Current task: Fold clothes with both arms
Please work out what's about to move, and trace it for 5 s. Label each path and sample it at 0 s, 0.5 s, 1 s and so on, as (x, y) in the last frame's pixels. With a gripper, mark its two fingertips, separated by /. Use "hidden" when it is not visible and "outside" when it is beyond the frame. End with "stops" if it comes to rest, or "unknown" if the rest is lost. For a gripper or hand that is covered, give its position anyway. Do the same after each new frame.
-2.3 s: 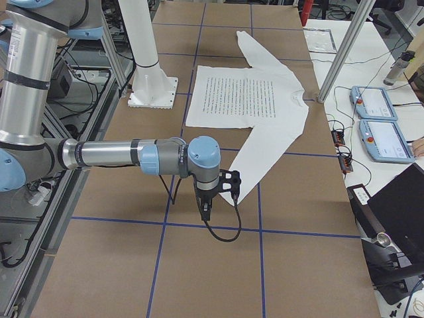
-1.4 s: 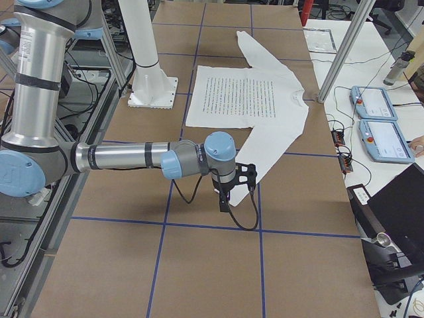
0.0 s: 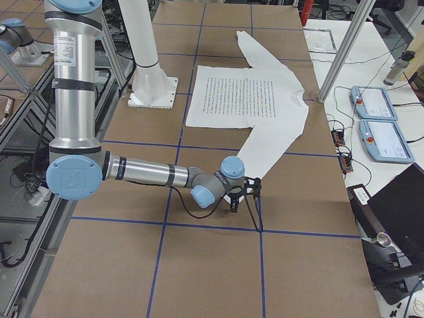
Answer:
white long-sleeve printed shirt: (255, 107) (255, 107) (255, 107) (255, 105) (255, 103) (254, 101) (253, 98) (252, 96) stops
robot's right gripper: (237, 194)/(235, 209) (235, 197)/(234, 210) (235, 198)/(235, 204) (237, 190)/(237, 191) (248, 158)/(248, 158) (266, 116)/(266, 116) (282, 83)/(282, 84) (280, 65)/(280, 66) (275, 62)/(275, 62) (274, 55)/(274, 56) (274, 47)/(273, 53)

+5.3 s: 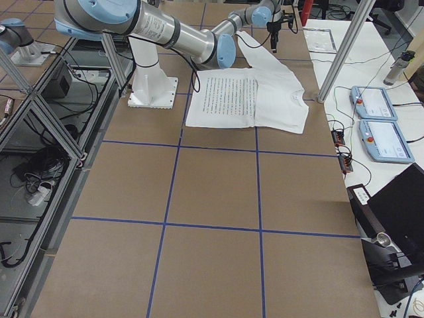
robot's left gripper: outside outside (259, 3)/(253, 8) (244, 16)/(240, 21) (238, 26)/(236, 30) (238, 29)/(236, 33) (239, 31)/(238, 35) (239, 34)/(238, 35) (240, 35)/(240, 35) (255, 34)/(255, 34) (273, 29)/(273, 29)
robot's right gripper: (276, 43)/(275, 53) (285, 59)/(286, 69) (291, 100)/(296, 113) (281, 140)/(288, 156) (272, 148)/(279, 165) stops

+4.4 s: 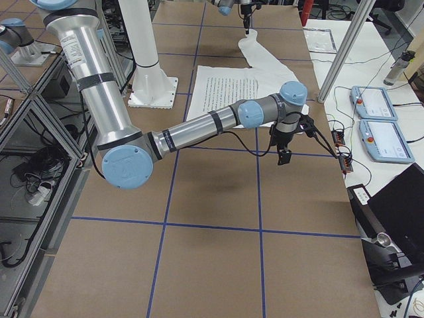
robot's left gripper: (249, 35)/(249, 35) (269, 30)/(269, 30) (275, 31)/(275, 31) (271, 53)/(271, 53) (254, 82)/(254, 82) (242, 96)/(240, 98) (250, 84)/(247, 87) (264, 62)/(259, 66) (274, 43)/(267, 47) (275, 39)/(268, 44) (275, 39)/(268, 44)
robot's right gripper: (273, 147)/(280, 164) (272, 148)/(279, 166) (271, 149)/(278, 166) (271, 149)/(278, 166) (271, 149)/(278, 166) (272, 147)/(279, 165) (271, 128)/(275, 144) (267, 106)/(268, 119) (267, 91)/(267, 100) (263, 90)/(263, 98) (260, 94)/(260, 101)

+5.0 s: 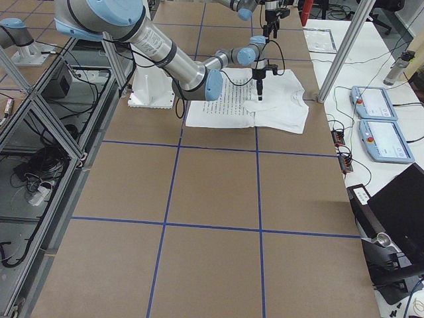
robot's right gripper: (260, 94)/(260, 101) (261, 88)/(261, 94) (259, 92)/(259, 95) (258, 97)/(258, 100) (257, 99)/(257, 102) (256, 98)/(257, 101) (256, 99)/(256, 102) (256, 99)/(256, 101) (255, 101)/(255, 103) (255, 102)/(256, 102) (259, 103)/(259, 103)

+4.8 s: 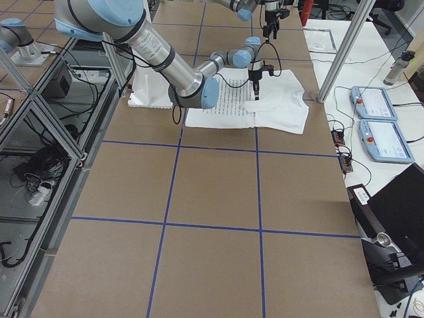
robot's left gripper: (275, 40)/(268, 44) (275, 40)/(267, 45) (275, 40)/(267, 45) (275, 40)/(267, 45) (273, 39)/(267, 44) (255, 39)/(250, 43) (229, 47)/(225, 51) (209, 59)/(207, 62) (202, 64)/(201, 68) stops
robot's right gripper: (257, 100)/(257, 100) (260, 108)/(261, 108) (262, 118)/(262, 119) (263, 122)/(264, 124) (260, 110)/(263, 120) (237, 107)/(236, 119) (210, 103)/(207, 116) (200, 107)/(197, 120) stops

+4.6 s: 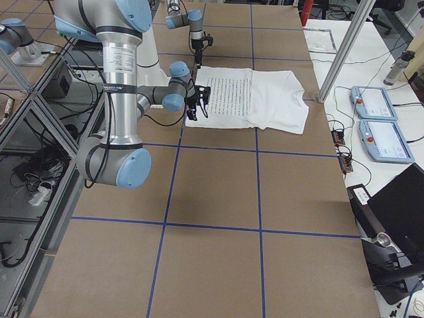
robot's right gripper: (200, 106)/(196, 120) (200, 106)/(196, 120) (199, 107)/(195, 120) (196, 107)/(189, 120) (193, 113)/(184, 123) (193, 112)/(184, 120) (191, 116)/(183, 123) (191, 119)/(184, 125) (189, 121)/(185, 125) stops

